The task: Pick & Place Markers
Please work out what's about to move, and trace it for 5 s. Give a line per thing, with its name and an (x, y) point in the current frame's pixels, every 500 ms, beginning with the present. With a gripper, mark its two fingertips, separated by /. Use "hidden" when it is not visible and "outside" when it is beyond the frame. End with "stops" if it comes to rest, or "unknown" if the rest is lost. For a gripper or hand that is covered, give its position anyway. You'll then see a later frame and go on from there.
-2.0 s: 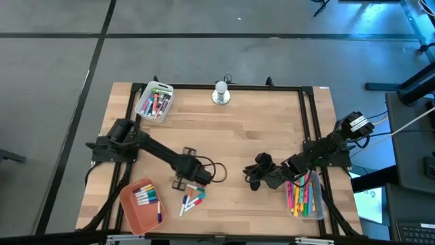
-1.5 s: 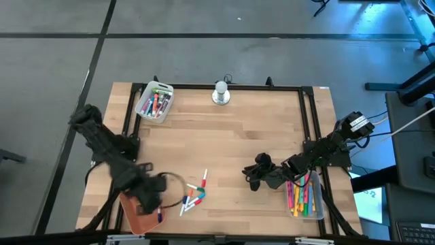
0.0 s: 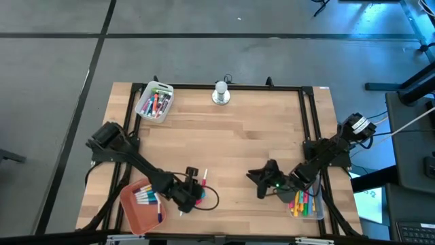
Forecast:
green capped marker: (196, 188) (192, 180) (190, 174) hidden hidden (145, 208) stops
red capped marker: (205, 178) (208, 169) (210, 162) (210, 162) (210, 162) (210, 162) (210, 162) hidden hidden hidden hidden
robot's left gripper: (201, 188)/(200, 192) (199, 182)/(198, 183) (189, 181)/(190, 183) (145, 207)/(145, 210) (148, 191)/(149, 197) (179, 172)/(181, 178) (199, 153)/(199, 157) (214, 166)/(212, 173) (211, 162)/(208, 169) (207, 157)/(206, 161) (201, 148)/(199, 154)
robot's right gripper: (246, 174)/(248, 171) (246, 175)/(248, 172) (242, 179)/(244, 176) (237, 186)/(238, 182) (237, 186)/(238, 182) (237, 185)/(238, 181) (231, 193)/(233, 189) (226, 192)/(227, 188) (231, 180)/(233, 177) (226, 165)/(228, 162) (225, 150)/(228, 147)

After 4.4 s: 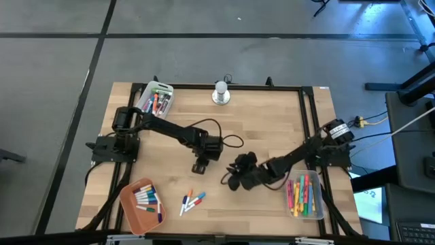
green capped marker: (145, 208) (145, 208) (145, 208) (145, 208) (145, 208) (145, 208) hidden hidden hidden hidden (141, 216)
red capped marker: hidden hidden (188, 148) (188, 148) hidden hidden hidden hidden hidden hidden (135, 201)
robot's left gripper: (207, 158)/(206, 163) (205, 148)/(203, 153) (187, 142)/(184, 149) (188, 148)/(187, 151) (187, 142)/(187, 144) (175, 169)/(175, 171) (173, 199)/(174, 200) (145, 203)/(148, 205) (148, 198)/(152, 200) (162, 182)/(167, 185) (185, 188)/(189, 191)
robot's right gripper: (227, 168)/(229, 165) (225, 152)/(227, 149) (225, 143)/(228, 140) (226, 138)/(228, 135) (227, 146)/(229, 142) (236, 160)/(238, 156) (245, 168)/(246, 164) (249, 175)/(250, 171) (249, 177)/(250, 173) (249, 177)/(250, 173) (252, 182)/(253, 177)

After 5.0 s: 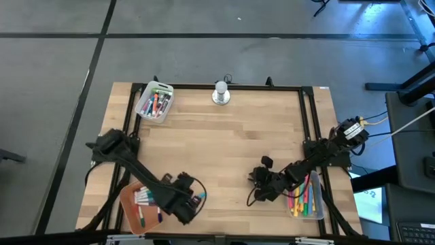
robot's left gripper: (187, 186)/(190, 189) (185, 194)/(189, 197) (196, 190)/(199, 193) (194, 195)/(197, 198) (192, 193)/(193, 194) (193, 194)/(195, 196) (176, 199)/(177, 201) (158, 200)/(161, 205) (195, 186)/(199, 191) (210, 190)/(214, 195) (203, 195)/(206, 199)

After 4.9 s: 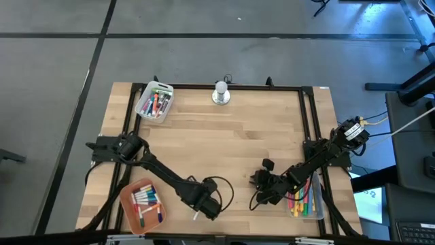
robot's left gripper: (204, 194)/(207, 199) (204, 189)/(206, 191) (183, 188)/(185, 190) (158, 197)/(160, 200) (164, 189)/(168, 194) (212, 191)/(217, 195) (212, 195)/(217, 199) (203, 196)/(208, 202) (201, 207)/(204, 214) (195, 198)/(199, 205) (197, 191)/(203, 194)

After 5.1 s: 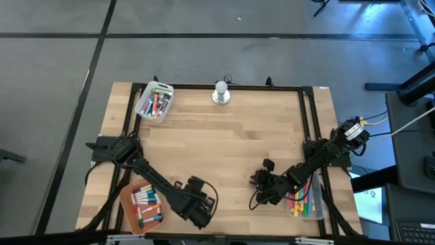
red capped marker: hidden (198, 216) hidden hidden hidden hidden hidden (138, 201) stops
robot's left gripper: (197, 191)/(202, 194) (194, 197)/(199, 199) (190, 200)/(195, 202) (186, 185)/(187, 186) (165, 203)/(166, 205) (142, 197)/(144, 199) (164, 185)/(167, 189) (187, 150)/(188, 151) (187, 125)/(187, 125) (189, 119)/(189, 119) (179, 120)/(179, 120)
robot's right gripper: (253, 184)/(254, 179) (253, 183)/(254, 179) (253, 183)/(254, 179) (253, 183)/(254, 179) (253, 183)/(253, 179) (252, 183)/(253, 179) (249, 186)/(249, 182) (245, 164)/(245, 164) (251, 136)/(251, 136) (266, 131)/(266, 131) (279, 133)/(279, 133)

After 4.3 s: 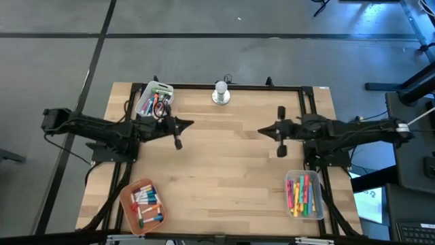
robot's left gripper: (194, 122)/(194, 122) (181, 119)/(181, 119) (174, 119)/(175, 120) (170, 126)/(170, 127) (173, 132)/(173, 132) stops
robot's right gripper: (256, 132)/(256, 132) (278, 130)/(278, 130) (276, 134)/(276, 134) (272, 138)/(272, 137) (272, 130)/(272, 130) (273, 125)/(274, 124) stops

